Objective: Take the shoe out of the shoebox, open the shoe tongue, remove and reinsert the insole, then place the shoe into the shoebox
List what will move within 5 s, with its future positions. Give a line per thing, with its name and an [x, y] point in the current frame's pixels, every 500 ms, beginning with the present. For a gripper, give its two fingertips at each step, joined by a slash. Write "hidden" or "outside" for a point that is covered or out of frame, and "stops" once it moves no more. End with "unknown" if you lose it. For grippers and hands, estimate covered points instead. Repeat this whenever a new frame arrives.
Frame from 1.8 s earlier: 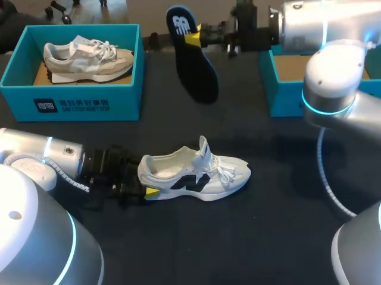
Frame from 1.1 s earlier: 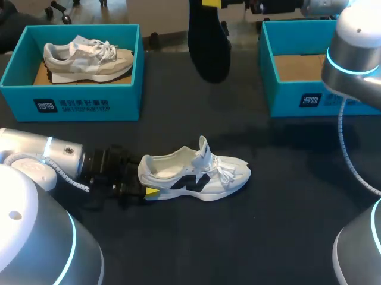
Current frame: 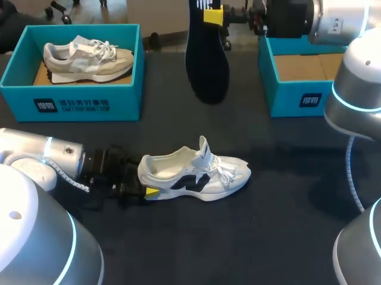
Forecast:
black and blue insole: [207, 45] [207, 48] [223, 53] [227, 64] [230, 75] [233, 89] [236, 102] [244, 101] stops
robot's left gripper: [159, 169]/[158, 190] [159, 169]/[158, 190] [159, 169]/[158, 190] [159, 169]/[158, 190] [159, 169]/[158, 190] [159, 169]/[158, 190] [159, 169]/[158, 190] [159, 169]/[158, 190] [159, 168]/[158, 190] [151, 165]/[149, 190] [143, 157]/[139, 183]
robot's right gripper: [204, 16]/[204, 15] [205, 18]/[205, 17] [223, 17]/[223, 17] [228, 25]/[227, 26] [224, 40]/[224, 40] [218, 59]/[218, 59] [227, 69]/[228, 69] [239, 66]/[239, 66] stops

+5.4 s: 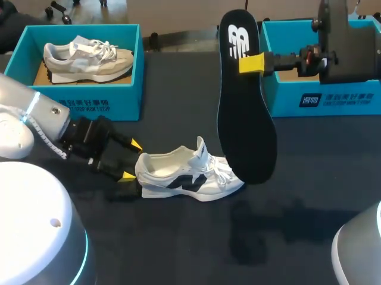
robot's left gripper: [139, 152]/[134, 177] [136, 151]/[132, 176] [136, 149]/[133, 174] [137, 148]/[135, 174] [141, 149]/[138, 175] [148, 152]/[146, 180] [151, 151]/[149, 178] [153, 149]/[151, 176] [161, 142]/[159, 169] [179, 143]/[177, 169] [184, 145]/[182, 169]

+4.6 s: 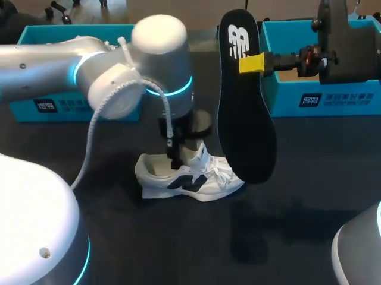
white sneaker with black logo: [190, 174] [190, 174] [190, 173] [187, 172] [185, 172] [182, 175] [180, 171] [186, 166] [193, 176] [195, 185] [197, 186]
robot's left gripper: [182, 144]/[180, 169] [184, 147]/[182, 169] [182, 158]/[182, 165] [182, 161]/[181, 162] [184, 158]/[184, 159] [181, 160]/[180, 161] [182, 158]/[181, 158] [195, 153]/[194, 153] [201, 165]/[200, 165] [203, 175]/[202, 174] [209, 177]/[201, 176]

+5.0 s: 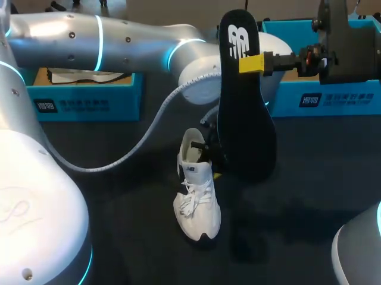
black and blue insole: [246, 101] [249, 98] [279, 84] [300, 83] [322, 83] [322, 82] [307, 81] [298, 80] [299, 78] [285, 74] [265, 69]
robot's left gripper: [209, 177]/[201, 176] [228, 168]/[198, 164] [237, 149]/[204, 149] [236, 130]/[201, 133] [213, 119]/[178, 126] [208, 118]/[175, 129] [210, 119]/[177, 133] [209, 96]/[182, 119] [213, 75]/[195, 104] [211, 67]/[202, 98] [215, 68]/[213, 99]
robot's right gripper: [240, 67]/[240, 67] [244, 64]/[244, 64] [275, 48]/[275, 49] [312, 46]/[312, 47] [327, 50]/[327, 50] [322, 41]/[322, 42] [300, 46]/[300, 46] [291, 47]/[291, 48] [292, 47]/[292, 48] [281, 43]/[281, 44] [261, 38]/[261, 39]

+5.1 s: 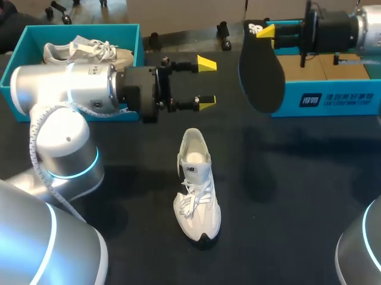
black and blue insole: [261, 68] [243, 70] [234, 73] [227, 74] [221, 75] [214, 75] [208, 77] [201, 78] [199, 73] [199, 67] [198, 64]
robot's left gripper: [216, 68]/[215, 99] [228, 62]/[228, 91] [235, 66]/[235, 79] [239, 71]/[239, 73] [230, 71]/[230, 73] [216, 69]/[216, 71] [212, 69]/[212, 72] [208, 71]/[208, 73] [205, 68]/[205, 71] stops
robot's right gripper: [256, 37]/[256, 38] [236, 40]/[236, 41] [228, 43]/[228, 44] [225, 43]/[225, 47] [229, 38]/[231, 66] [239, 53]/[242, 84] [260, 56]/[260, 83] [264, 56]/[264, 83] stops

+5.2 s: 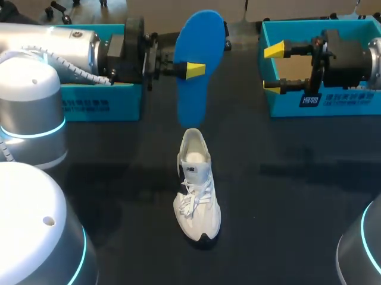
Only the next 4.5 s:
black and blue insole: [198, 64] [196, 64] [197, 72] [199, 78] [202, 84] [201, 82] [205, 81] stops
robot's left gripper: [205, 66]/[205, 68] [204, 61]/[204, 62] [204, 61]/[204, 60] [205, 64]/[204, 62] [208, 67]/[208, 65] [210, 66]/[210, 64] [215, 65]/[215, 62] stops
robot's right gripper: [264, 56]/[263, 84] [264, 52]/[265, 80] [259, 36]/[269, 70] [247, 21]/[266, 57] [235, 12]/[263, 46] [219, 6]/[254, 36] [203, 3]/[245, 28] [202, 5]/[246, 22] [195, 11]/[241, 22] [177, 31]/[223, 38]

